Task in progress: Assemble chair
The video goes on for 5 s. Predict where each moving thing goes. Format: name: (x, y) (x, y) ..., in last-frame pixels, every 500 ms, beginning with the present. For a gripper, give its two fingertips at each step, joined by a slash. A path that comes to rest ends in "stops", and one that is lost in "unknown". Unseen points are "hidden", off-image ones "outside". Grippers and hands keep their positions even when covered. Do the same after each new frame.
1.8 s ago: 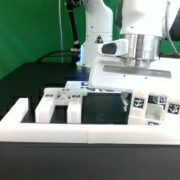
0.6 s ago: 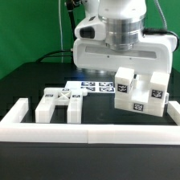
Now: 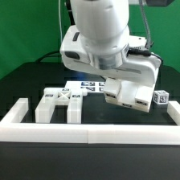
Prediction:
white chair seat with legs: (130, 91) (125, 93) (120, 94) (121, 96) (122, 99) (123, 101) stops
gripper: (112, 83)/(113, 83) (103, 81)/(105, 81) (100, 85)/(102, 85) (88, 84)/(109, 91) (74, 84)/(100, 90) (64, 83)/(91, 89) (64, 92)/(93, 95) (60, 92)/(90, 94) (53, 90)/(82, 92) (54, 97)/(82, 99) (56, 100)/(84, 100)

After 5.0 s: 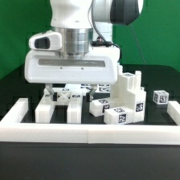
white chair backrest: (61, 103) (61, 103) (61, 103) (61, 103) (61, 103) (61, 103) (61, 103) (59, 98) (58, 90) (56, 82) (56, 80)
gripper: (56, 100)/(84, 100) (59, 106)/(87, 106) (59, 109)/(86, 110) (60, 111)/(87, 112) (60, 111)/(88, 112) (60, 112)/(87, 113) (65, 112)/(82, 113) (68, 112)/(80, 112) (67, 110)/(79, 110) (63, 91)/(76, 92) (64, 91)/(76, 91)

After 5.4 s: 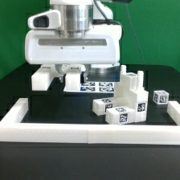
white chair backrest: (59, 73) (71, 66) (82, 62) (90, 55) (103, 51) (108, 52) (118, 54) (124, 56) (127, 57) (132, 58) (135, 59)
gripper: (68, 81)/(80, 81) (77, 74)/(89, 75) (79, 71)/(90, 72) (89, 57)/(101, 58) (94, 57)/(103, 59) (99, 58)/(107, 60) (113, 60)/(122, 63) (114, 62)/(123, 65) (116, 63)/(124, 66) (123, 64)/(131, 66) (125, 65)/(134, 68)

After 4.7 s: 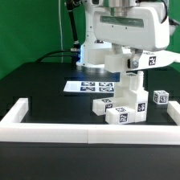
white chair seat with legs: (125, 101) (125, 101) (125, 101) (125, 101) (125, 101) (125, 100) (124, 100) (123, 100) (123, 100) (121, 100) (120, 101)
white chair backrest: (134, 58) (136, 59) (136, 61) (136, 62) (137, 62) (137, 64) (137, 66) (136, 68) (136, 70) (134, 76) (132, 80)
gripper: (123, 64)/(131, 67) (125, 65)/(134, 68) (125, 67)/(133, 70) (125, 67)/(133, 70) (126, 67)/(134, 70) (126, 68)/(134, 71) (126, 70)/(134, 73) (125, 73)/(133, 77) (125, 75)/(133, 79) (123, 82)/(131, 85) (121, 87)/(130, 91)

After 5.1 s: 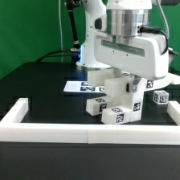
gripper: (121, 87)/(130, 91) (116, 86)/(129, 92) (110, 83)/(129, 91) (118, 59)/(138, 64) (132, 54)/(153, 59) (156, 55)/(178, 60) (165, 58)/outside (177, 60)/outside (176, 66)/outside (170, 73)/outside (164, 76)/outside

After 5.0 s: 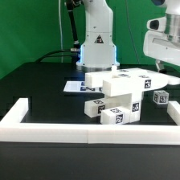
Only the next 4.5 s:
white chair seat with legs: (119, 101) (116, 102) (113, 103) (110, 104) stops
white chair backrest: (130, 80) (127, 81) (124, 82) (121, 82) stops
white tagged cube nut: (161, 97) (161, 97) (161, 97) (161, 97) (161, 97) (161, 97) (161, 97) (159, 97) (158, 97) (161, 92)
gripper: (164, 76)/outside (157, 77)/(178, 84) (151, 77)/(172, 84) (156, 78)/(177, 86) (155, 81)/(176, 89) (153, 85)/(173, 93) (150, 89)/(170, 97) (151, 93)/(168, 101) (156, 94)/(165, 98) (158, 91)/(167, 95)

